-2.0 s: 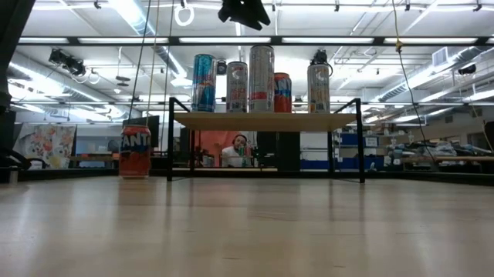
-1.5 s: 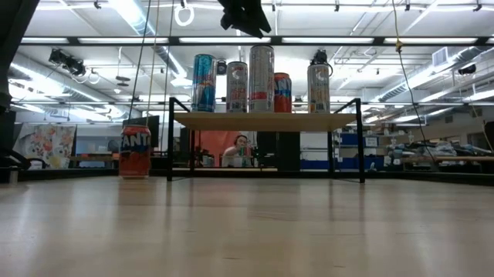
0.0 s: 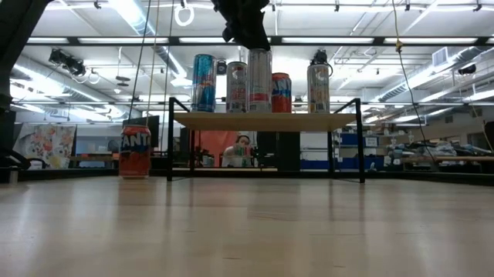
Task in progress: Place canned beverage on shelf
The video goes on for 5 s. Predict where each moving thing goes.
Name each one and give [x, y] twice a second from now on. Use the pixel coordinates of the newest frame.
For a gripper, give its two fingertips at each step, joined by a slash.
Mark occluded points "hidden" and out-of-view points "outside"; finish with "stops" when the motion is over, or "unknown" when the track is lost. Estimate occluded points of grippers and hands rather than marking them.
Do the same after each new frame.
tall silver beverage can: [260, 80] [258, 80] [254, 80] [247, 78] [244, 79] [240, 80] stops
robot's left gripper: [261, 55]/[267, 51] [260, 55]/[264, 53] [258, 57]/[260, 56] [253, 49]/[251, 48] [249, 50]/[245, 50] [244, 51]/[237, 52] [236, 54]/[228, 56] [238, 52]/[230, 54] stops

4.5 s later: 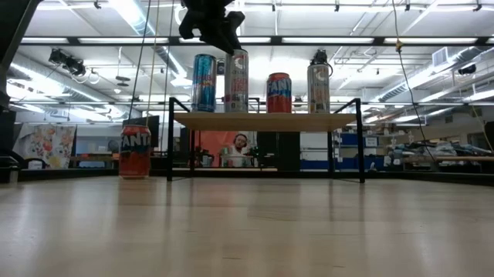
robot's left gripper: [239, 52]/[232, 53] [239, 52]/[232, 54] [237, 54]/[230, 55] [238, 54]/[231, 55] [240, 50]/[233, 51] [245, 44]/[239, 46] [252, 21]/[249, 23] outside outside stops
robot's right gripper: outside outside outside outside outside outside outside [261, 25]/[267, 29] [258, 55]/[258, 55] [257, 63]/[257, 63] [254, 62]/[254, 62]

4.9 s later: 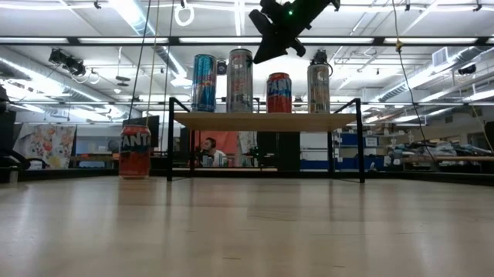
robot's right gripper: [254, 63]/[254, 63] [252, 62]/[253, 62] [252, 62]/[252, 62] [265, 39]/[265, 39] outside outside outside outside outside outside outside

